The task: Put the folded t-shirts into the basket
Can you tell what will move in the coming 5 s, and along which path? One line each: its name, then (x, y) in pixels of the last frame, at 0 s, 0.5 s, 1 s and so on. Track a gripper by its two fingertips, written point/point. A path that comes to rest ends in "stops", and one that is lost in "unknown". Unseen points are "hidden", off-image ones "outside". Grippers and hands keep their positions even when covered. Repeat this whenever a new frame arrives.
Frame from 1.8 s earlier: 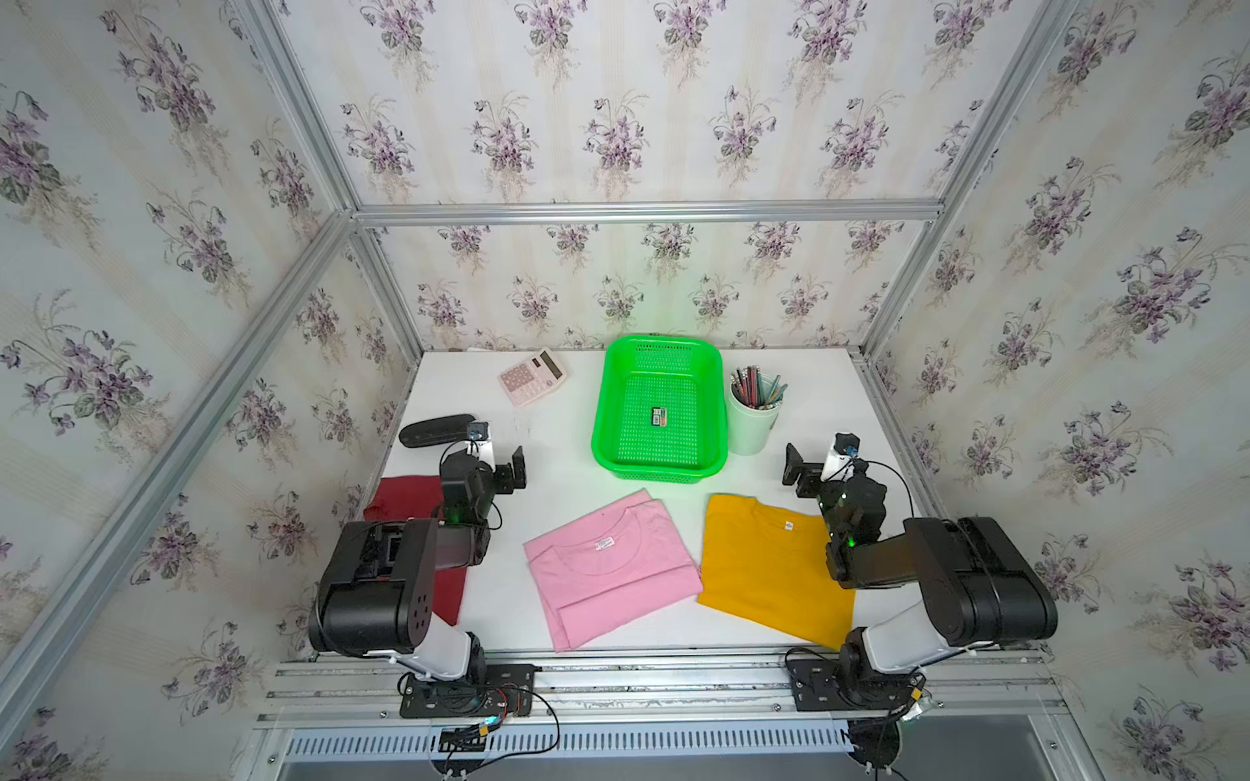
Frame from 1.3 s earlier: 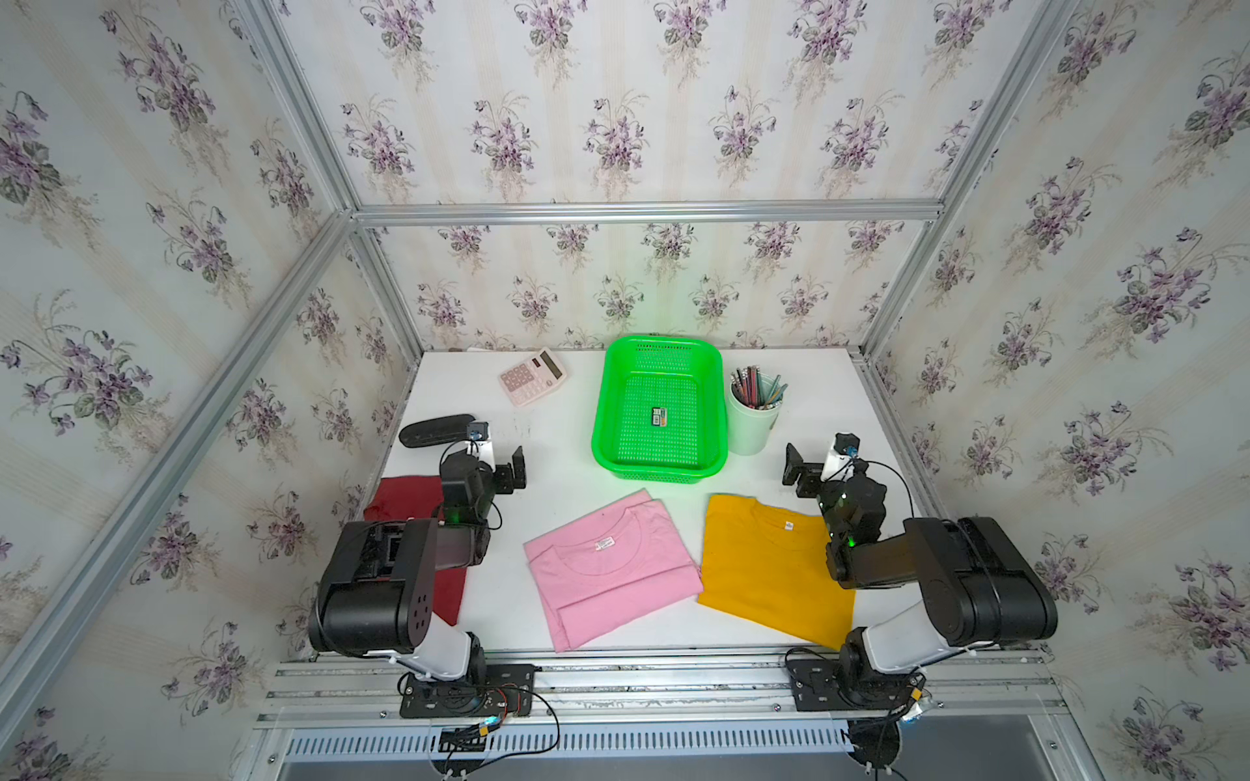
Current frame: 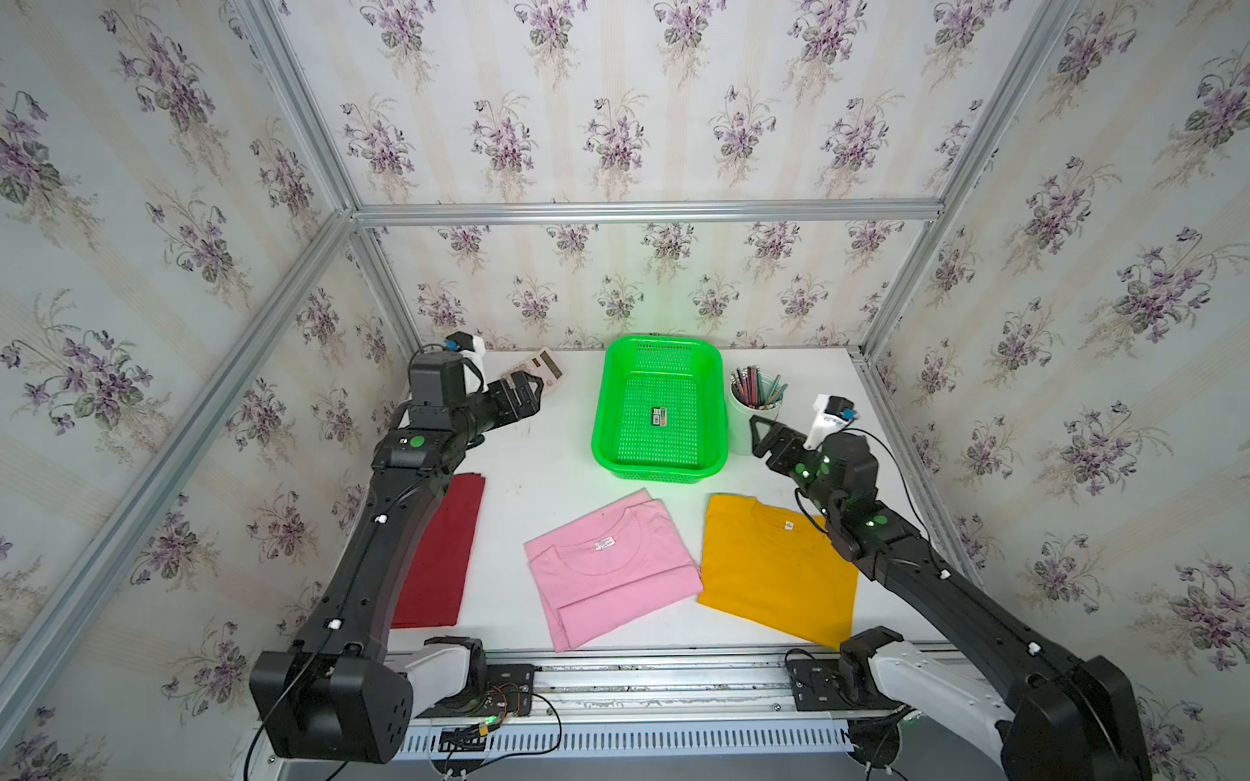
green plastic basket: (660, 408) (660, 408) (660, 410) (663, 412) (658, 410) (641, 426) (621, 439) (615, 445) (613, 428) (631, 441) (631, 441)
robot's left gripper: (498, 397)/(541, 382) (558, 426)/(598, 423) (541, 429)/(584, 426) (532, 434)/(575, 431) (535, 435)/(577, 433) (526, 435)/(569, 432) (529, 432)/(572, 429) (538, 442)/(580, 439) (527, 442)/(570, 439) stops
robot's right gripper: (754, 418)/(786, 433) (703, 450)/(726, 453) (703, 441)/(719, 444) (712, 436)/(732, 438) (711, 450)/(727, 450) (708, 450)/(716, 447) (696, 444)/(702, 440) (689, 426)/(693, 419) (682, 387)/(684, 376) (691, 402)/(692, 382) (698, 380)/(725, 372)

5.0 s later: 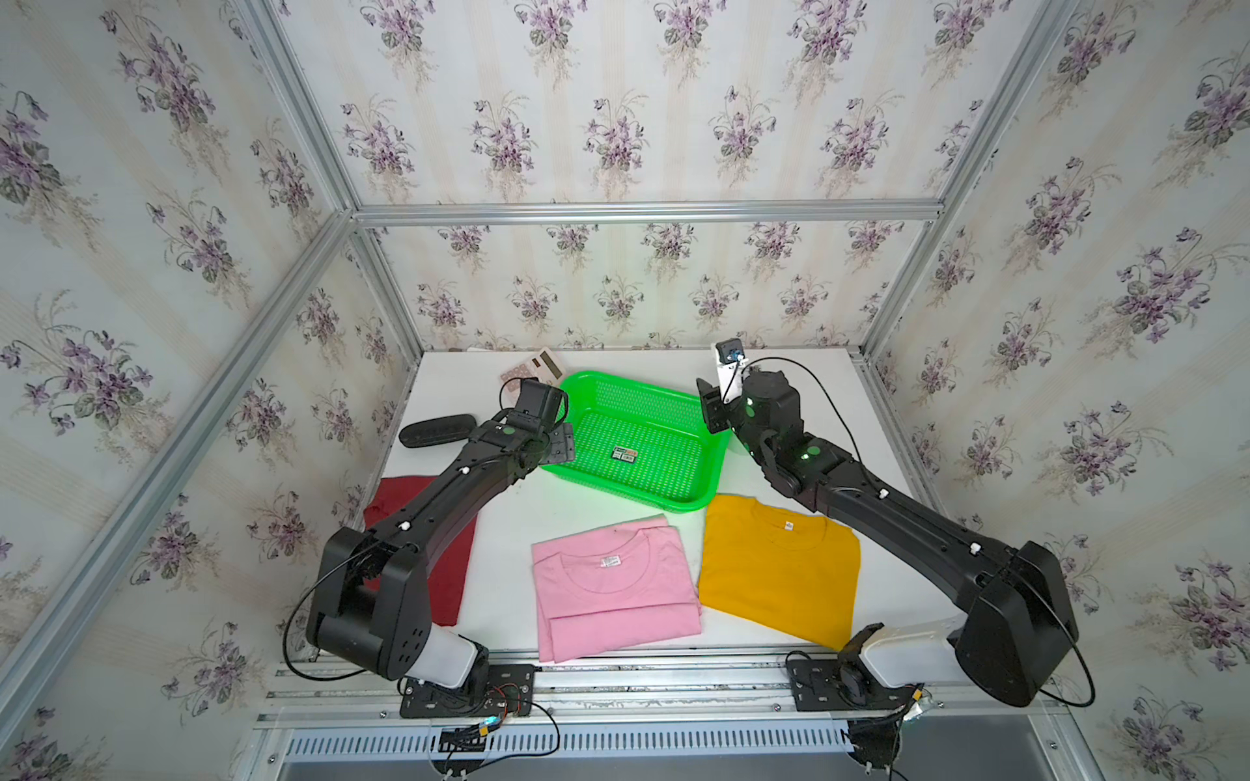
green plastic basket: (631, 441) (623, 439) (603, 443) stops
robot's left gripper: (522, 446)/(563, 441) (524, 443)/(566, 437) (524, 447)/(566, 441) (530, 453)/(572, 448) (531, 547)/(565, 533) (527, 562)/(562, 545) (497, 537)/(535, 520) (524, 514)/(560, 508) (608, 517)/(627, 551) (640, 520)/(644, 560) (646, 533)/(648, 562)
robot's right gripper: (698, 380)/(725, 372) (696, 462)/(720, 469) (687, 446)/(698, 445) (692, 409)/(708, 405) (670, 545)/(681, 520) (651, 538)/(662, 514) (648, 544)/(663, 525) (660, 541)/(661, 539) stops

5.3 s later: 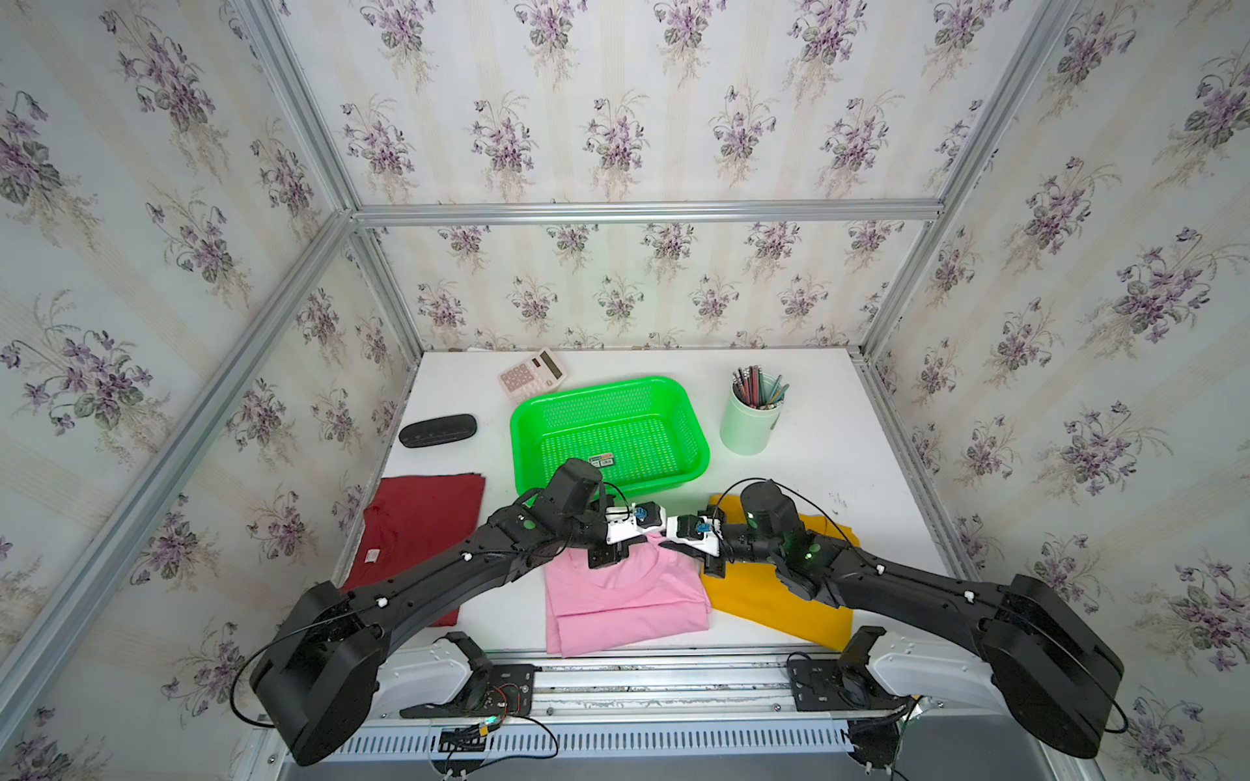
robot's left gripper: (647, 534)/(647, 539) (642, 540)/(642, 545) (643, 545)/(643, 553) (645, 535)/(644, 563) (613, 536)/(613, 570) (593, 522)/(592, 554) (592, 519)/(588, 549) (593, 530)/(588, 559) (589, 546)/(589, 548) (583, 537)/(582, 540) (578, 536)/(578, 539)
robot's right gripper: (660, 545)/(661, 536) (666, 549)/(668, 510) (664, 569)/(656, 529) (653, 545)/(652, 543) (663, 545)/(662, 543) (667, 547)/(666, 545) (665, 556)/(665, 554) (667, 559)/(666, 557) (668, 556)/(666, 549) (675, 564)/(670, 519) (671, 551)/(665, 509)

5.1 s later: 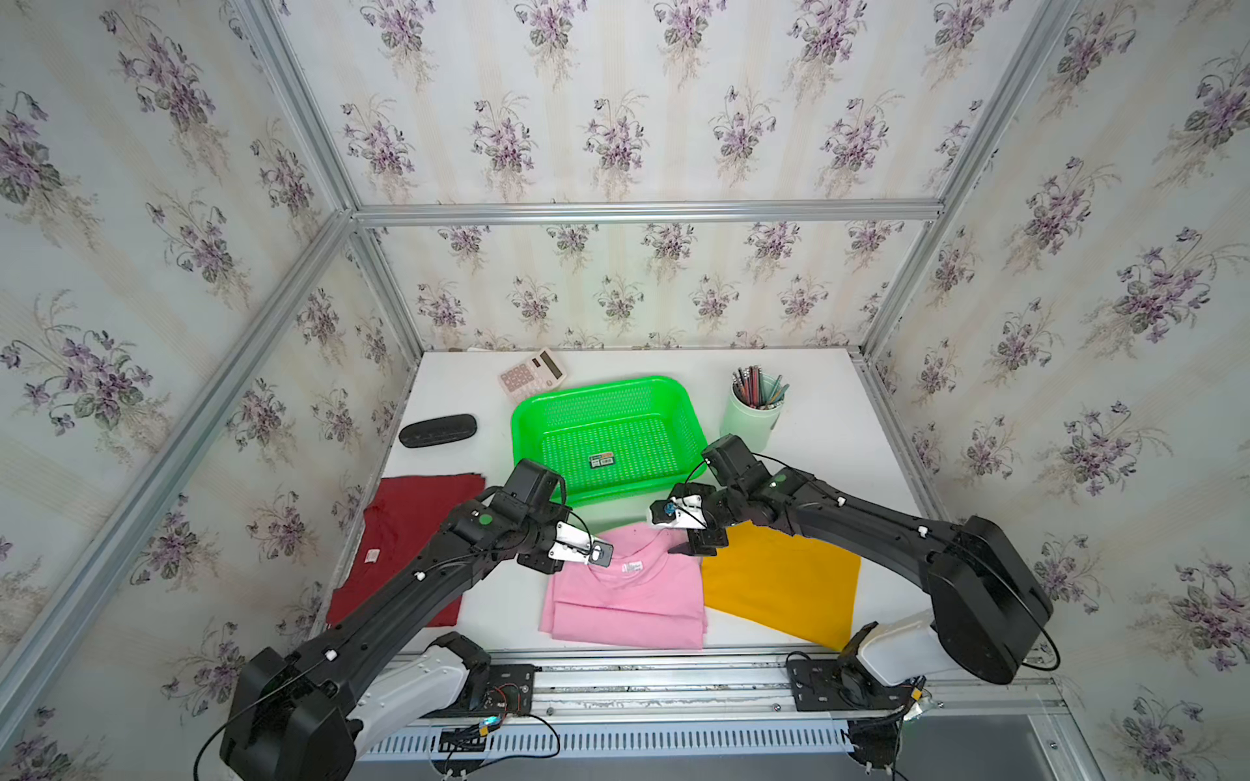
folded pink t-shirt: (625, 588) (612, 584) (600, 582) (592, 584) (596, 574) (619, 496) (620, 476) (624, 466) (636, 491) stops
robot's left gripper: (576, 538)/(575, 540) (568, 532)/(567, 534) (565, 528)/(564, 530) (566, 523)/(564, 525) (561, 513)/(560, 516) (567, 472)/(567, 475) (557, 425)/(557, 428) (566, 431)/(566, 434) (581, 474)/(581, 476) (579, 457)/(579, 459) (573, 472)/(574, 474)
robot's right gripper: (669, 551)/(662, 510) (660, 546)/(650, 506) (657, 551)/(645, 513) (652, 557)/(639, 521) (652, 536)/(651, 533) (658, 458)/(658, 455) (656, 403)/(657, 400) (652, 418)/(653, 416) (671, 457)/(671, 454) (667, 445)/(667, 443) (667, 461)/(668, 459)

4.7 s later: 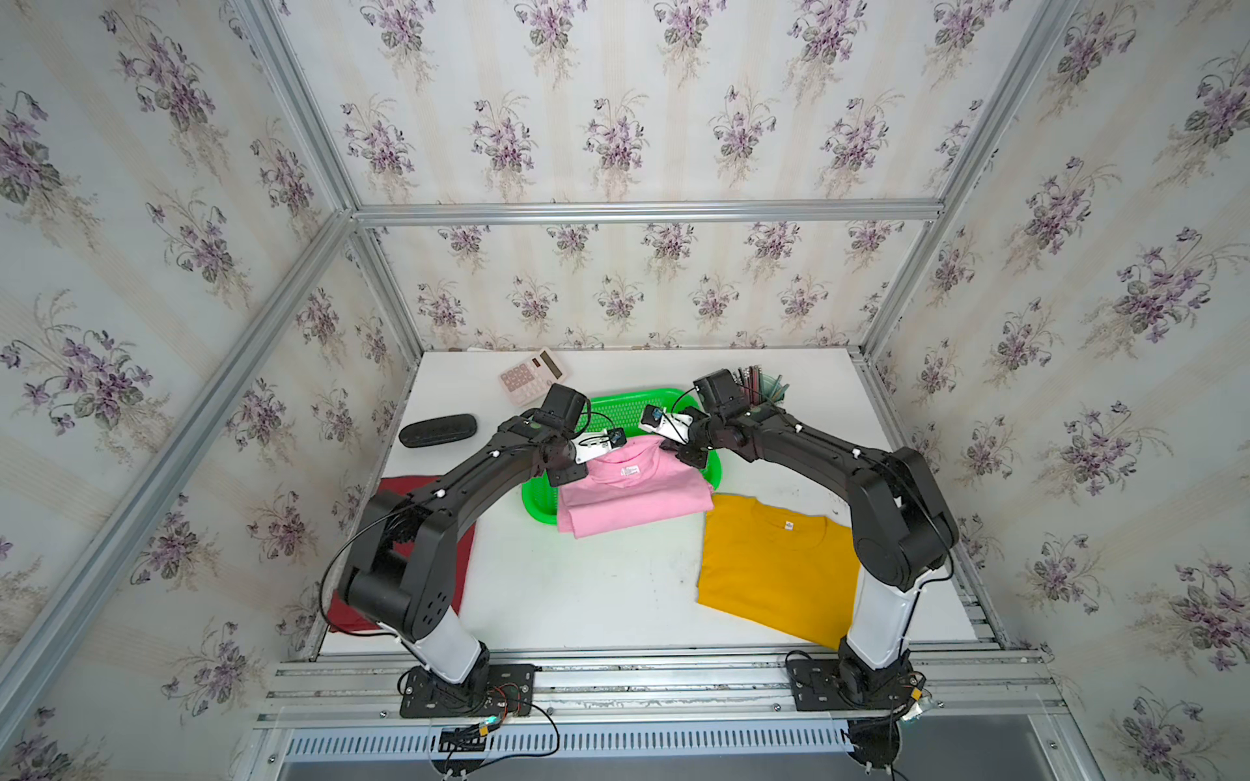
green plastic basket: (619, 455) (619, 455) (619, 455) (619, 455) (619, 455) (619, 455) (619, 455) (619, 455) (631, 450) (650, 441) (670, 433)
folded pink t-shirt: (631, 486) (631, 484) (624, 474) (621, 473) (621, 469) (621, 465) (621, 465) (621, 465) (632, 459) (650, 450) (668, 441)
pale green pen cup: (752, 416) (752, 416) (752, 416) (752, 416) (752, 416) (752, 416) (752, 416) (752, 416) (760, 416) (774, 417) (788, 418)
robot's left gripper: (574, 459)/(575, 461) (573, 471)/(574, 473) (570, 442)/(571, 444) (572, 450)/(572, 452) (567, 440)/(573, 457) (530, 365)/(565, 403) (473, 400)/(531, 398) (491, 466)/(538, 458) (490, 474)/(536, 465) (503, 473)/(545, 466) (575, 478)/(612, 487)
robot's right gripper: (662, 445)/(663, 443) (666, 458)/(666, 456) (660, 440)/(660, 438) (660, 443)/(661, 441) (660, 450)/(665, 435) (667, 421)/(696, 380) (726, 381)/(778, 379) (703, 448)/(737, 445) (709, 448)/(721, 447) (735, 444)/(743, 444) (758, 435)/(779, 436)

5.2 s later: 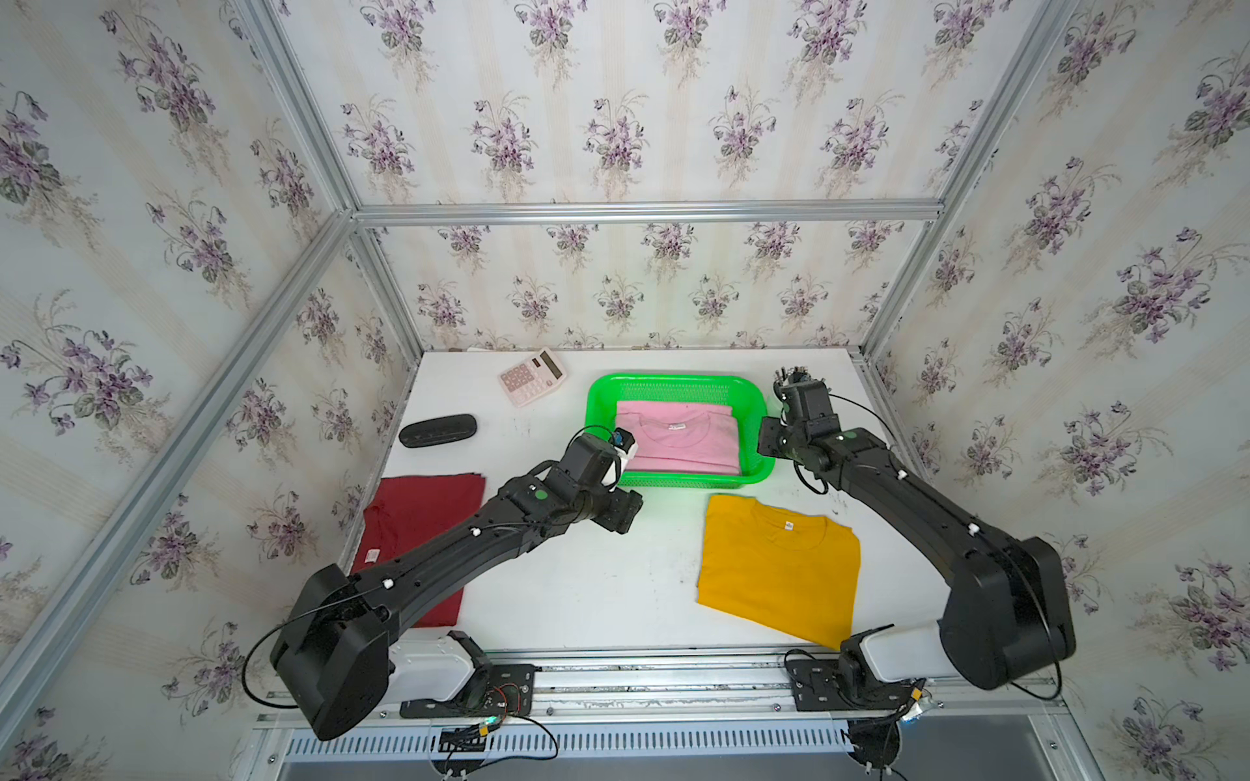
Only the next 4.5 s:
folded yellow t-shirt: (779, 568) (758, 584) (737, 599) (728, 605) (729, 605) (732, 605) (730, 602) stops
robot's left gripper: (605, 485)/(640, 504) (623, 507)/(655, 531) (613, 512)/(646, 537) (638, 566)/(663, 591) (647, 587)/(657, 597) (659, 580)/(660, 583) (671, 572)/(671, 575) (677, 565)/(677, 568) (682, 558)/(681, 561) (704, 557)/(703, 560)
robot's right gripper: (761, 432)/(786, 436) (723, 551)/(735, 551) (683, 624)/(692, 619) (690, 576)/(710, 569) (718, 524)/(759, 531) (719, 508)/(756, 524) (722, 507)/(758, 530) (720, 503)/(752, 527) (722, 513)/(751, 535) (722, 521)/(759, 549)

